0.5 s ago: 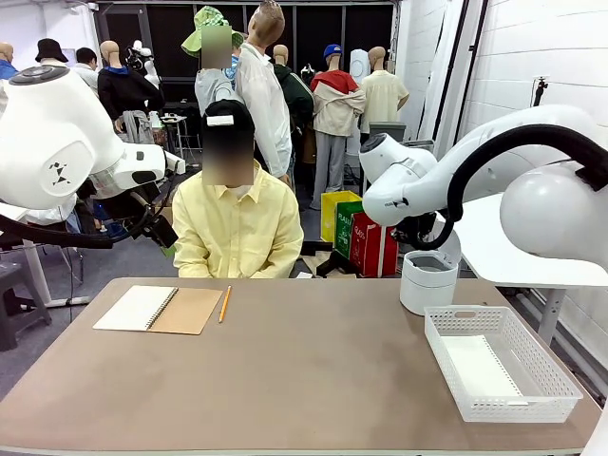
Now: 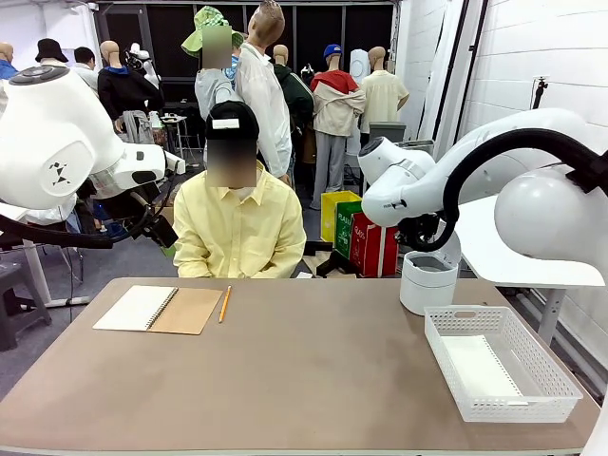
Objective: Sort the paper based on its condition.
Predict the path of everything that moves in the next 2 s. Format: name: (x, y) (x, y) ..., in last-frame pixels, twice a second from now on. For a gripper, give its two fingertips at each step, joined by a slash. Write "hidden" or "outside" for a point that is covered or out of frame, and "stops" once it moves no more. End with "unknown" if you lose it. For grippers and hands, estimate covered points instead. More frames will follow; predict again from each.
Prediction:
robot's right gripper: (431, 249)/(428, 251) (439, 245)/(422, 256) (440, 236)/(412, 252) stops

